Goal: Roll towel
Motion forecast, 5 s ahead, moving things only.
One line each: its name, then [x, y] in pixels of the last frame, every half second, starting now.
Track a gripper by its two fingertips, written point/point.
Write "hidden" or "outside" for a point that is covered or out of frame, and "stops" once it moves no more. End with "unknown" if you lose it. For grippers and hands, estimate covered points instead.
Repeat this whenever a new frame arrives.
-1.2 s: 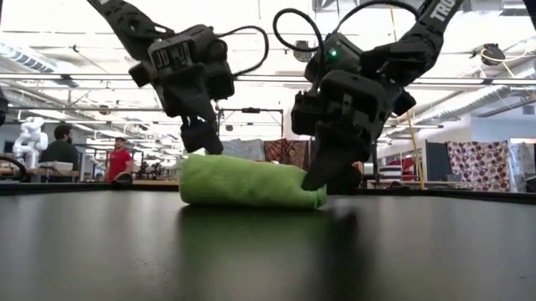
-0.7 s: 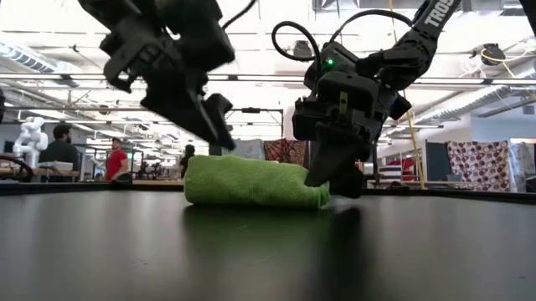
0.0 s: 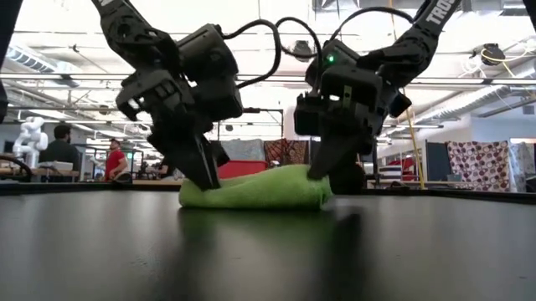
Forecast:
left gripper: [207, 191]/[219, 187] [209, 77]/[221, 95] [163, 73]/[169, 90] [145, 109]/[146, 123] stops
right gripper: [309, 177]/[320, 180] [316, 37]/[306, 76] [383, 47]/[376, 69] [411, 102]/[406, 120] [415, 91]/[409, 112] stops

